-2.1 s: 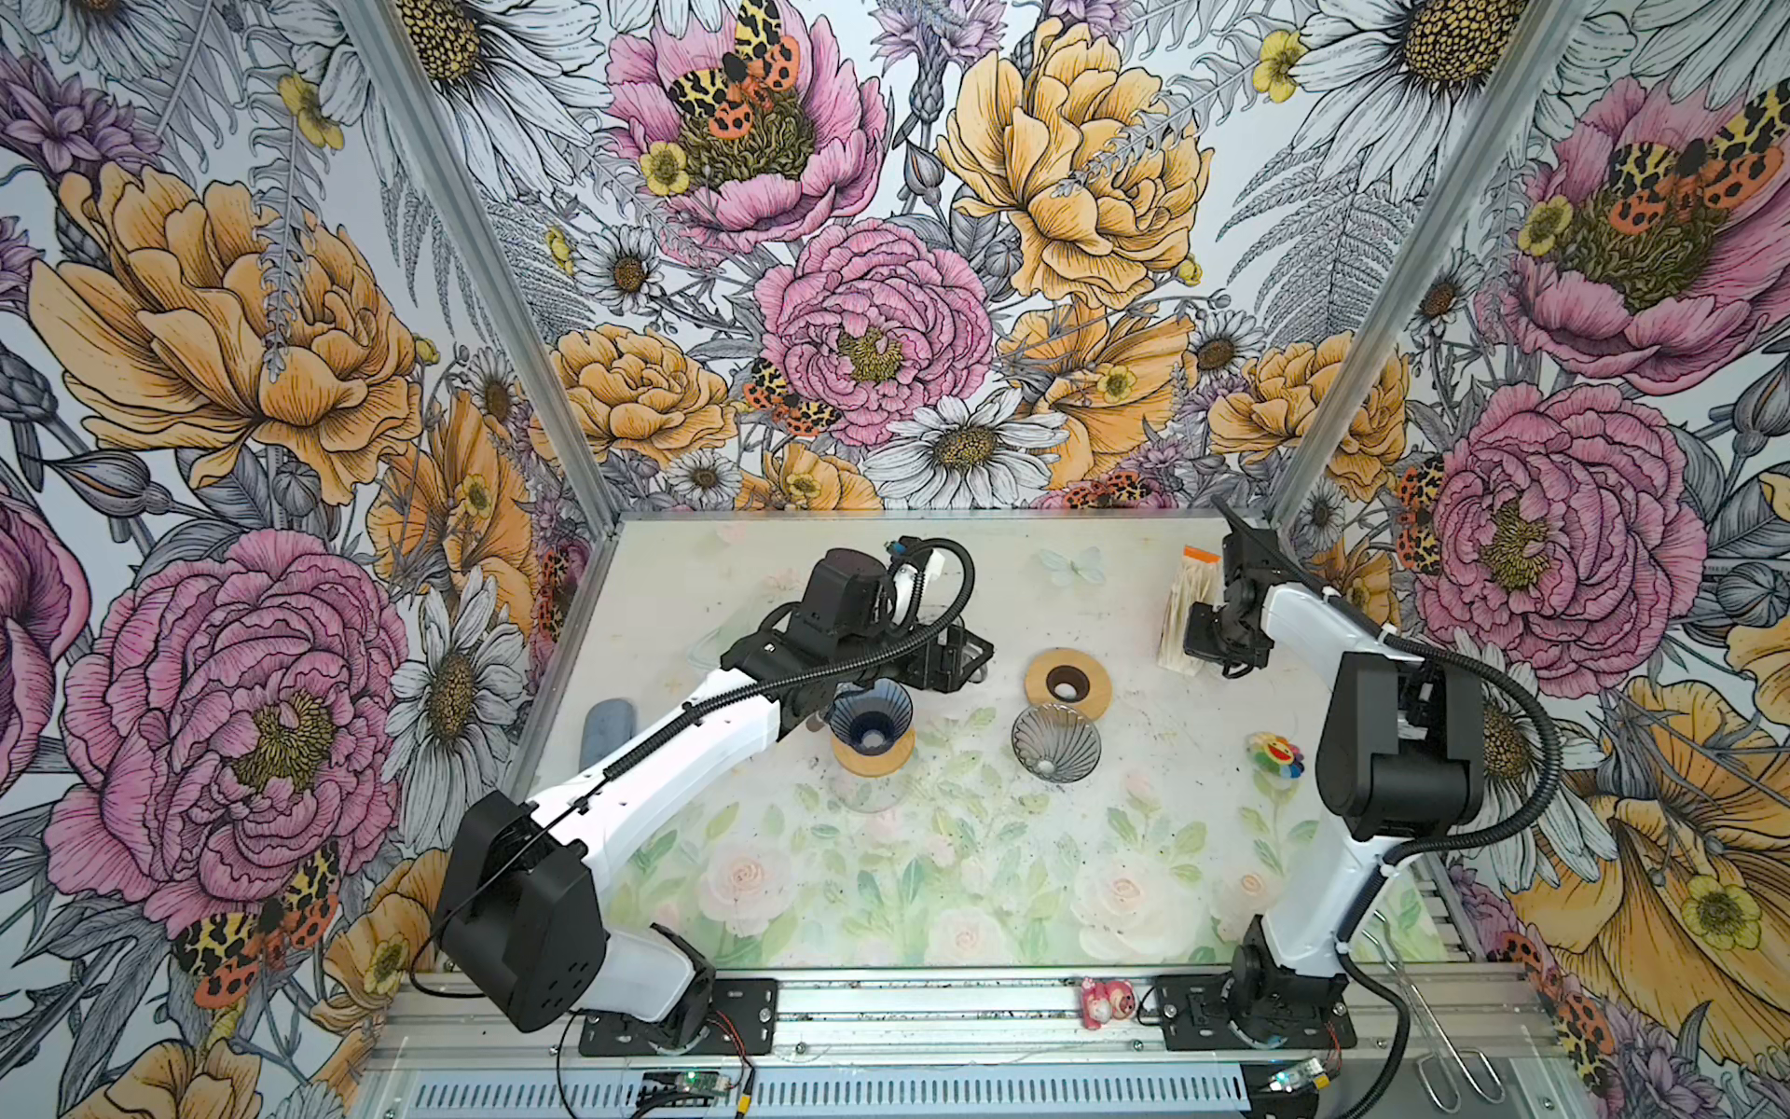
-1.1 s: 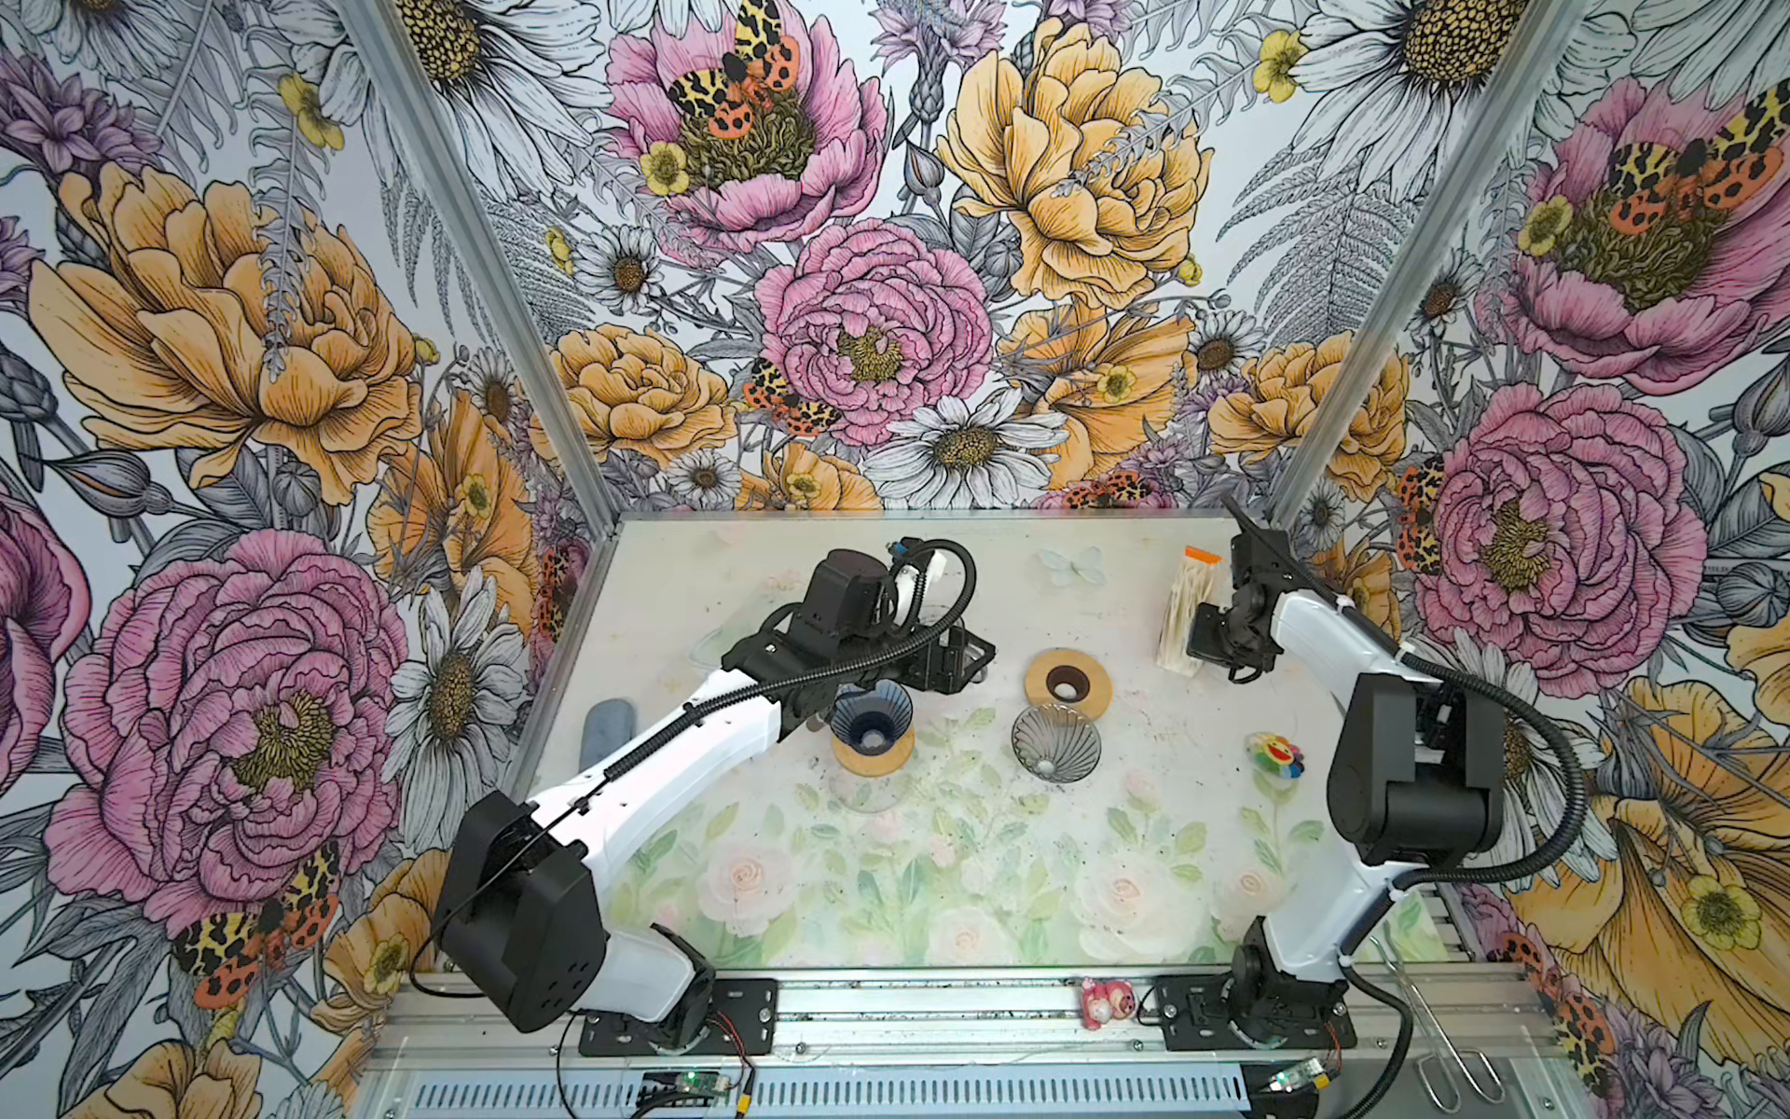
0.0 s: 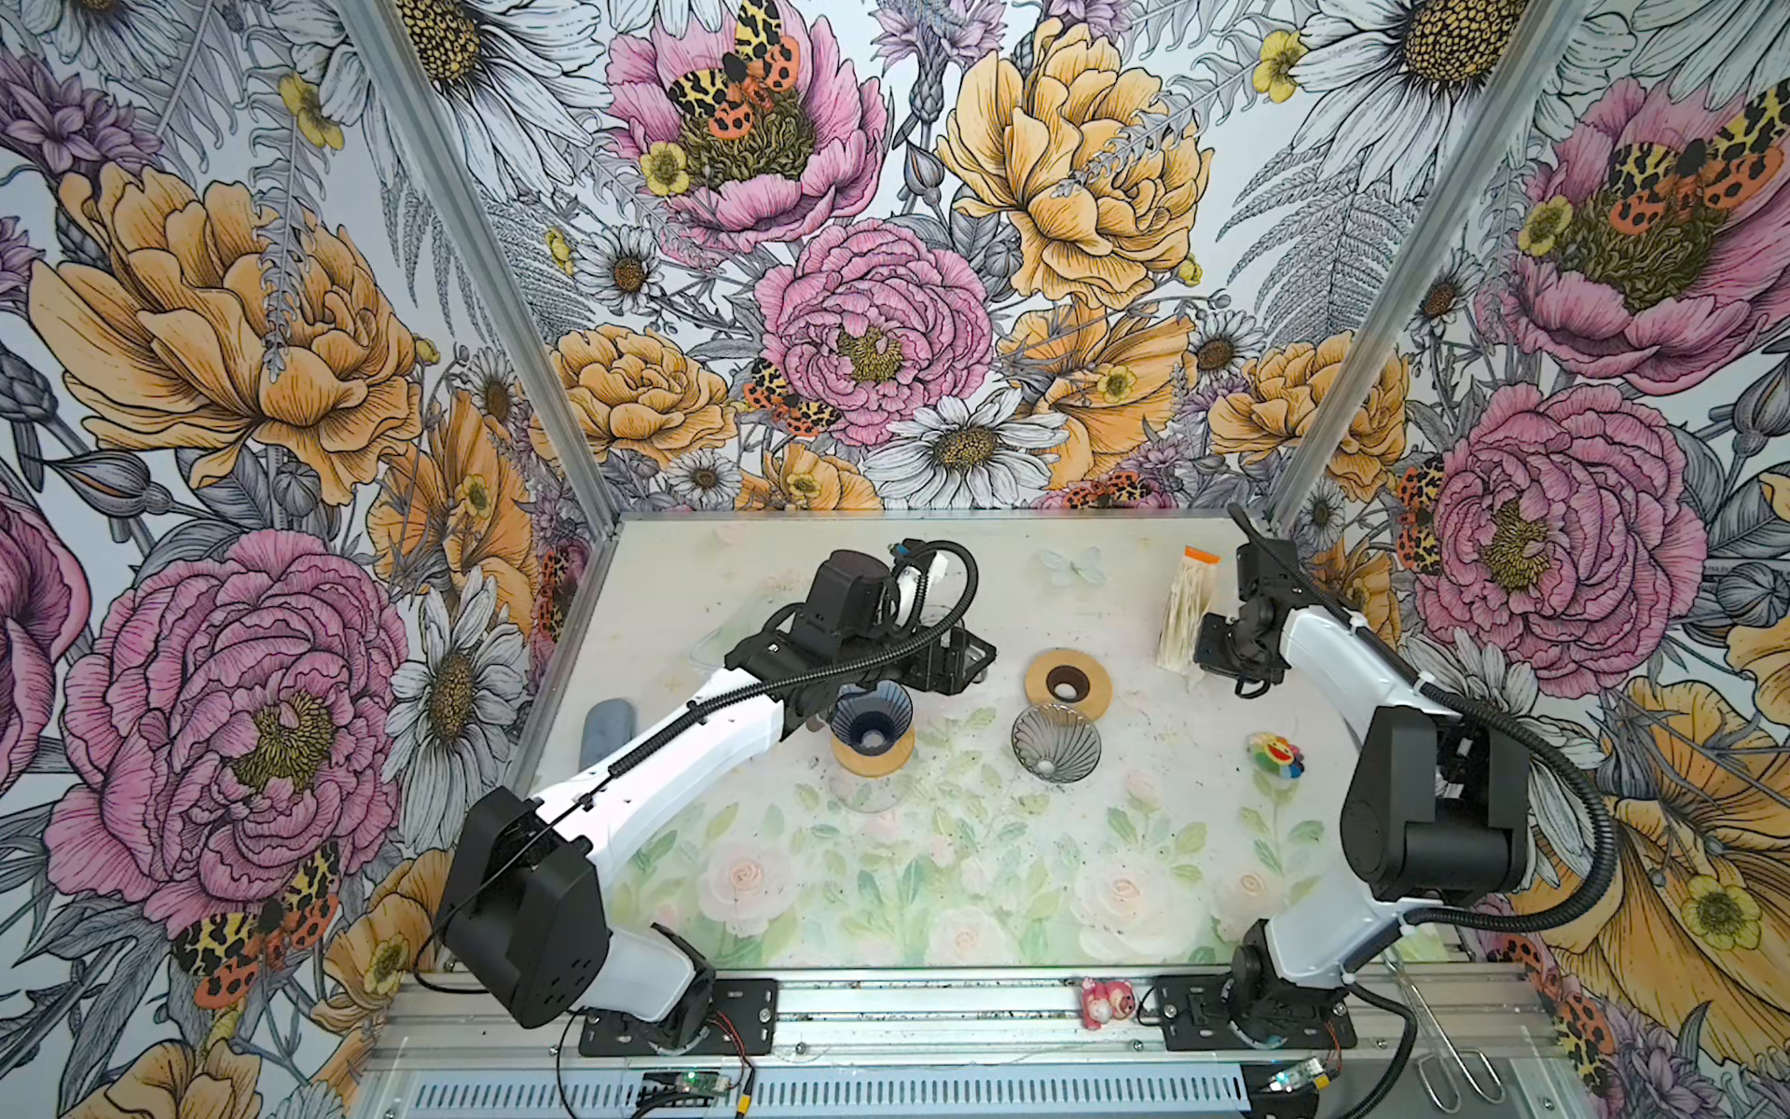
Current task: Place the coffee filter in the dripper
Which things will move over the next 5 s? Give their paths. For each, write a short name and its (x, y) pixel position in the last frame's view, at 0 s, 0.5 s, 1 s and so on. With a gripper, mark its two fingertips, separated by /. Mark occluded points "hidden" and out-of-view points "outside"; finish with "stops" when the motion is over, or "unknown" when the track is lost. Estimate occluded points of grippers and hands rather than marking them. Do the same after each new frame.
white paper coffee filter: (1191, 627) (1192, 628) (1196, 633) (1204, 633) (1211, 627) (1211, 619) (1143, 592) (1035, 599) (944, 641) (930, 677) (926, 684)
robot's left gripper: (941, 641)/(994, 655) (941, 642)/(994, 656) (943, 641)/(997, 655) (943, 641)/(997, 655) (943, 640)/(997, 654) (946, 632)/(1000, 646) (948, 614)/(1002, 628) (894, 605)/(956, 619) (879, 632)/(944, 647) (875, 649)/(941, 661) (875, 652)/(937, 661)
robot's right gripper: (1210, 660)/(1224, 664) (1206, 648)/(1215, 650) (1214, 644)/(1215, 644) (1220, 643)/(1222, 643) (1233, 632)/(1235, 632) (1240, 623)/(1241, 623) (1172, 597)/(1174, 597) (1042, 612)/(1044, 611) (943, 650)/(944, 650) (930, 668)/(931, 668) (932, 676)/(933, 676)

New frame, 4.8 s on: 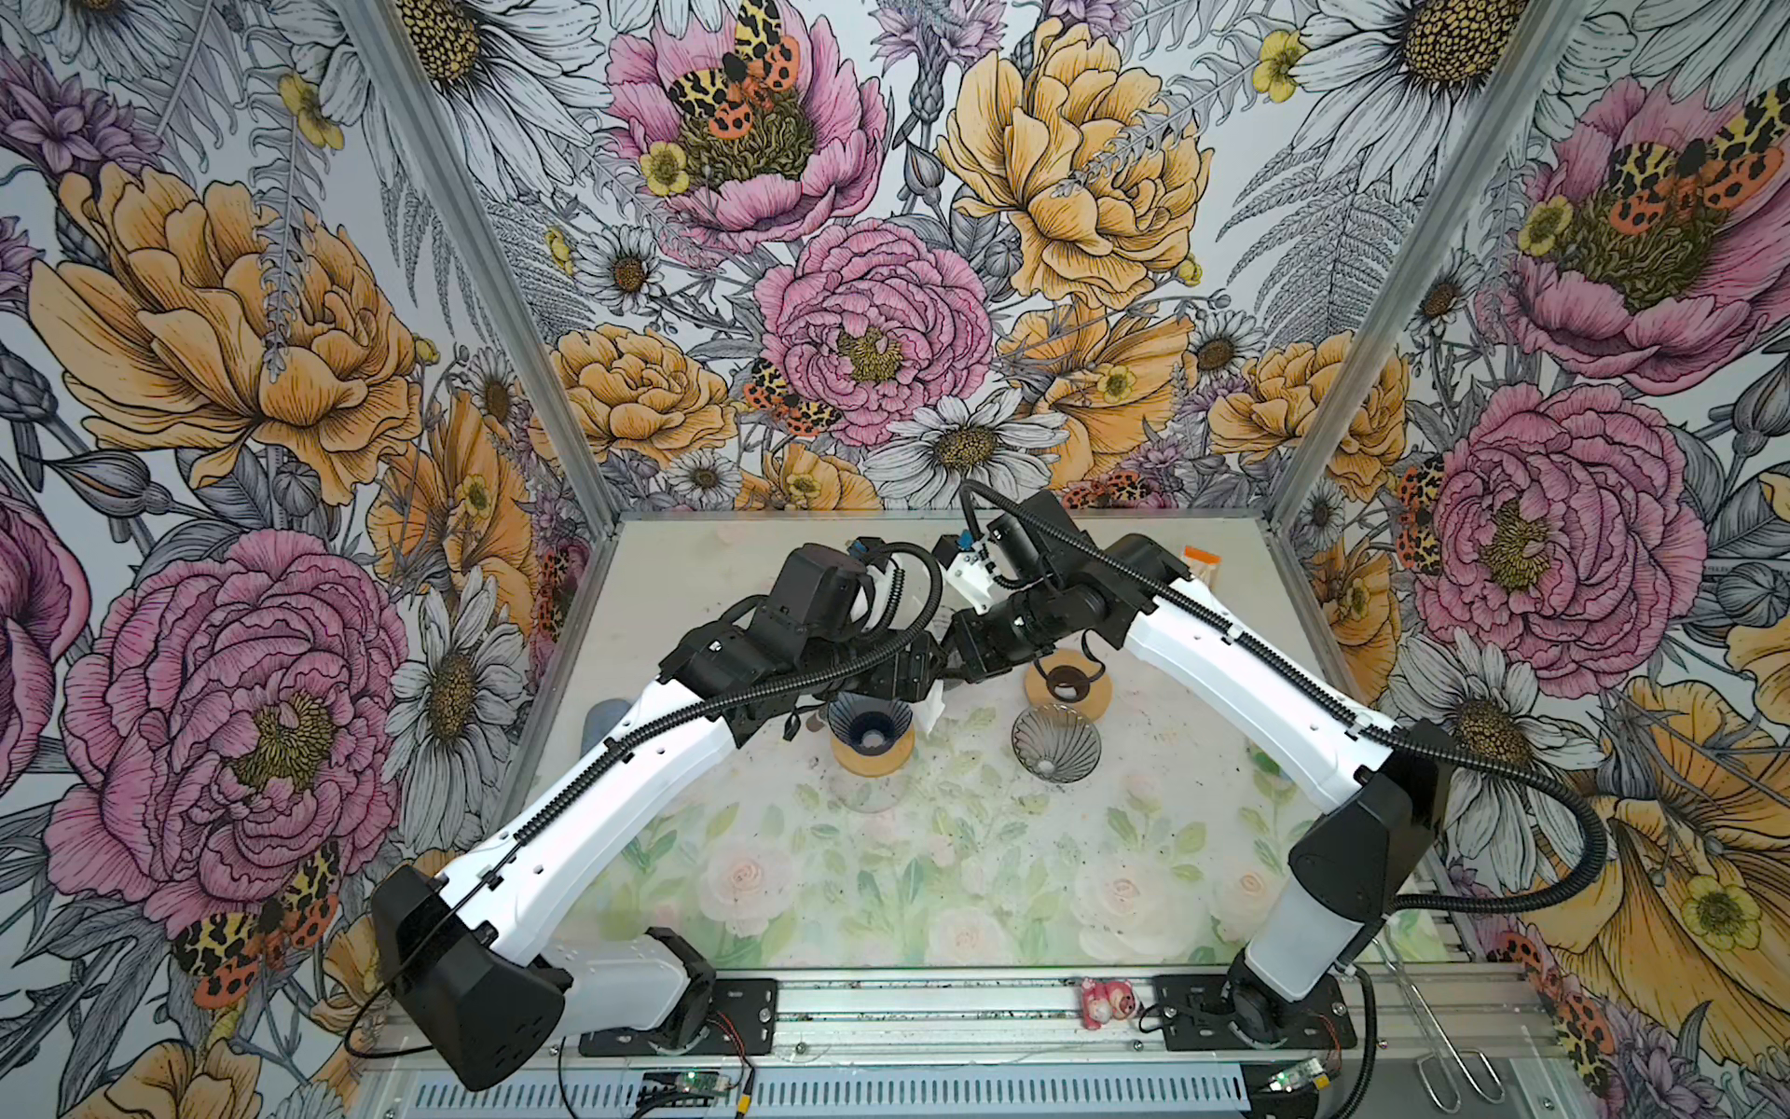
white paper coffee filter: (929, 683) (918, 687) (901, 693) (881, 702) stops
robot's left gripper: (879, 650)/(943, 659) (851, 654)/(912, 658) (826, 656)/(887, 658) (813, 662)/(874, 662) (804, 678)/(861, 676) (809, 682)/(862, 679) (813, 685)/(864, 683) (817, 686)/(865, 685) (810, 698)/(855, 695) stops
robot's right gripper: (930, 673)/(931, 672) (933, 682)/(934, 682) (910, 691)/(911, 691) (891, 705)/(892, 705) (889, 709)/(890, 709) (892, 703)/(901, 701) (895, 685)/(916, 682) (885, 688)/(919, 678) (882, 701)/(918, 687) stops

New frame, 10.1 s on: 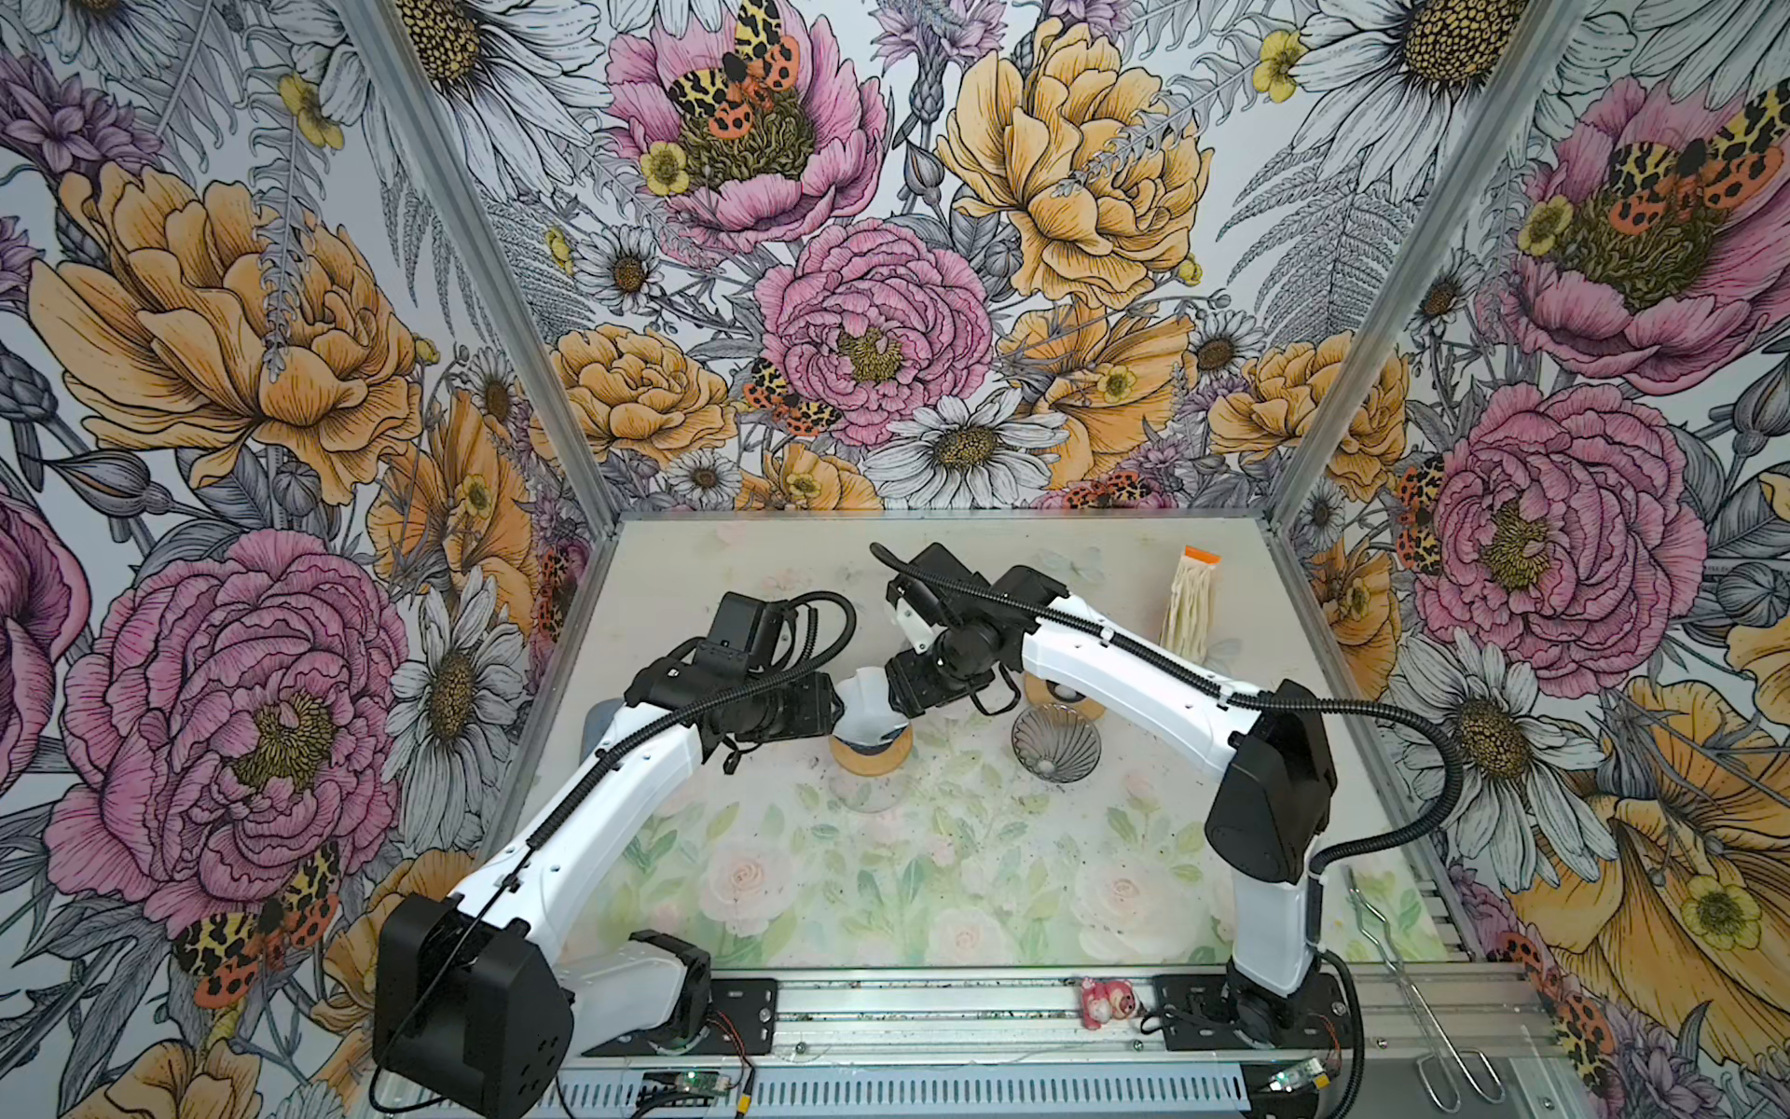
robot's left gripper: (803, 715)/(840, 710) (803, 707)/(841, 701) (802, 700)/(841, 695) (803, 706)/(841, 701) (804, 711)/(842, 706) (804, 710)/(843, 704) (805, 696)/(845, 690) (799, 679)/(846, 673) (791, 665)/(848, 659) (803, 627)/(874, 633) (838, 605)/(907, 621)
robot's right gripper: (895, 702)/(935, 687) (895, 701)/(935, 685) (893, 694)/(934, 676) (890, 692)/(932, 676) (891, 700)/(932, 684) (890, 699)/(931, 683) (883, 687)/(927, 671) (885, 673)/(929, 655) (917, 642)/(962, 626) (1025, 610)/(1071, 608) (1077, 646)/(1119, 652)

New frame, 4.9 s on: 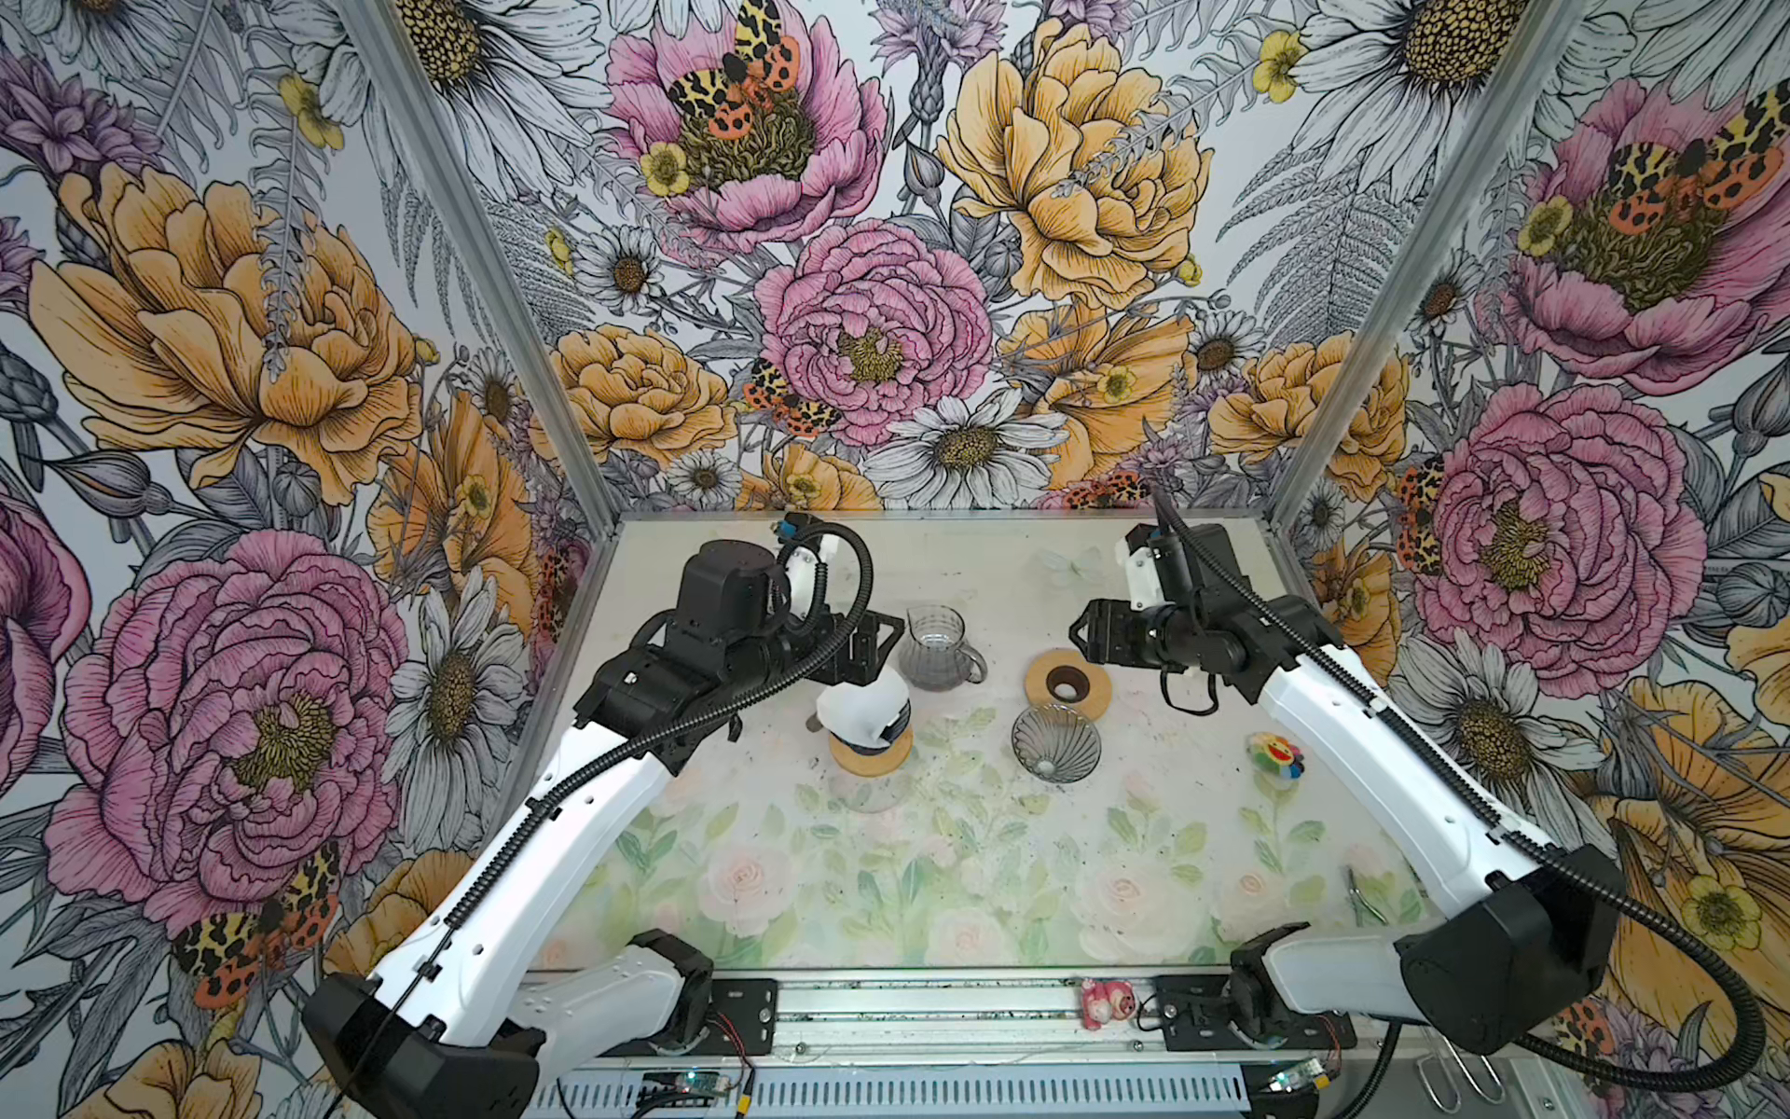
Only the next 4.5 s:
robot's right gripper: (1074, 632)/(1118, 636) (1060, 661)/(1097, 667) (1087, 677)/(1125, 687) (1096, 666)/(1132, 683) (1089, 685)/(1122, 707) (1079, 679)/(1105, 698) (1083, 681)/(1098, 694) (1081, 674)/(1098, 688) (1073, 674)/(1092, 689) (1069, 671)/(1084, 682)

